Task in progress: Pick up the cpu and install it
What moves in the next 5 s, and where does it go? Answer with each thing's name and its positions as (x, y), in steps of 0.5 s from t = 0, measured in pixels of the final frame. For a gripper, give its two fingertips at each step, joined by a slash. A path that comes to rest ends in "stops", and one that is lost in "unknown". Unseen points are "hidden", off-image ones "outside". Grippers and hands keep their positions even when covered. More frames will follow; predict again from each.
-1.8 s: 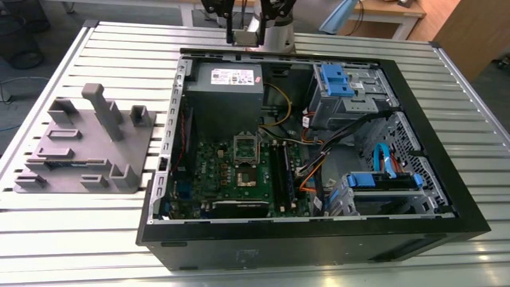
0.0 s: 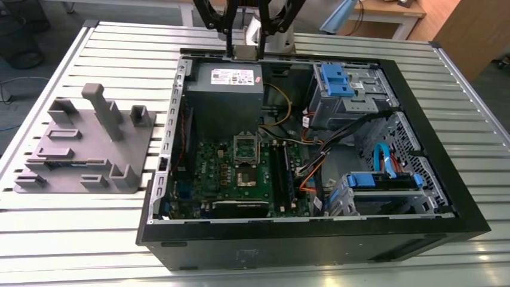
square silver CPU chip: (245, 53) (245, 59) (245, 65) (244, 71) (244, 77) (244, 83) (244, 89) (244, 94) (243, 99) (243, 102) (244, 104)
gripper: (258, 61)/(232, 61) (258, 67)/(232, 68) (258, 74)/(232, 75) (259, 80)/(232, 81) (259, 87)/(233, 87) (259, 92)/(233, 93) (259, 98)/(233, 98) (259, 103)/(233, 103) (259, 108)/(233, 109) (259, 113)/(233, 113) (259, 115)/(234, 115)

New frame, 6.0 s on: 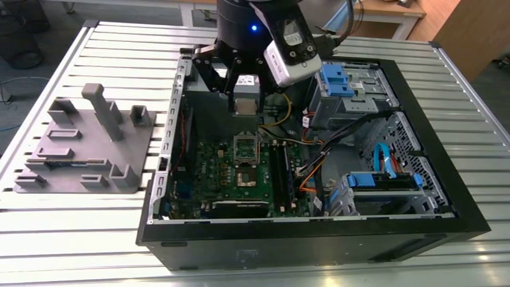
square silver CPU chip: (245, 107) (245, 109) (245, 111) (245, 115) (245, 118) (245, 120) (245, 122) (244, 124) (244, 126) (244, 129) (244, 131)
gripper: (261, 115)/(236, 116) (261, 117)/(236, 118) (261, 120)/(236, 121) (261, 123)/(237, 124) (261, 127)/(237, 127) (260, 128)/(237, 129) (260, 131)/(237, 131) (260, 133)/(237, 134) (260, 136)/(237, 137) (260, 139)/(237, 139) (260, 143)/(237, 144)

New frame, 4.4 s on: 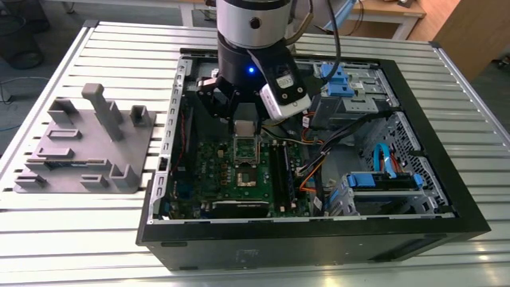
square silver CPU chip: (244, 128) (244, 131) (244, 133) (244, 134) (244, 136) (243, 138) (243, 140) (243, 143) (243, 146) (243, 151) (243, 154)
gripper: (260, 138)/(237, 139) (260, 142)/(237, 143) (260, 143)/(237, 144) (260, 144)/(237, 145) (260, 146)/(237, 147) (259, 148)/(237, 149) (259, 150)/(237, 151) (259, 152)/(237, 153) (259, 157)/(237, 158) (259, 162)/(237, 162) (259, 165)/(238, 166)

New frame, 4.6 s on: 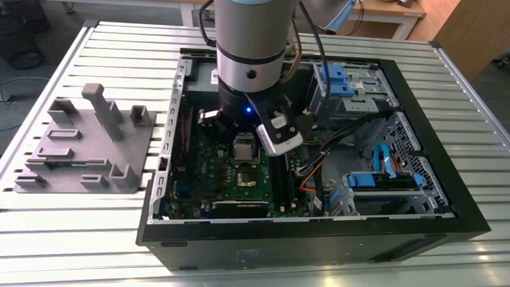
square silver CPU chip: (243, 151) (243, 155) (242, 158) (242, 161) (242, 163) (242, 165) (242, 167) (242, 168) (243, 170) stops
gripper: (259, 162)/(237, 163) (259, 166)/(238, 167) (259, 169)/(238, 170) (259, 172)/(238, 173) (258, 174)/(238, 175) (258, 176)/(238, 177) (258, 179)/(238, 180) (258, 181)/(238, 182) (258, 183)/(238, 183) stops

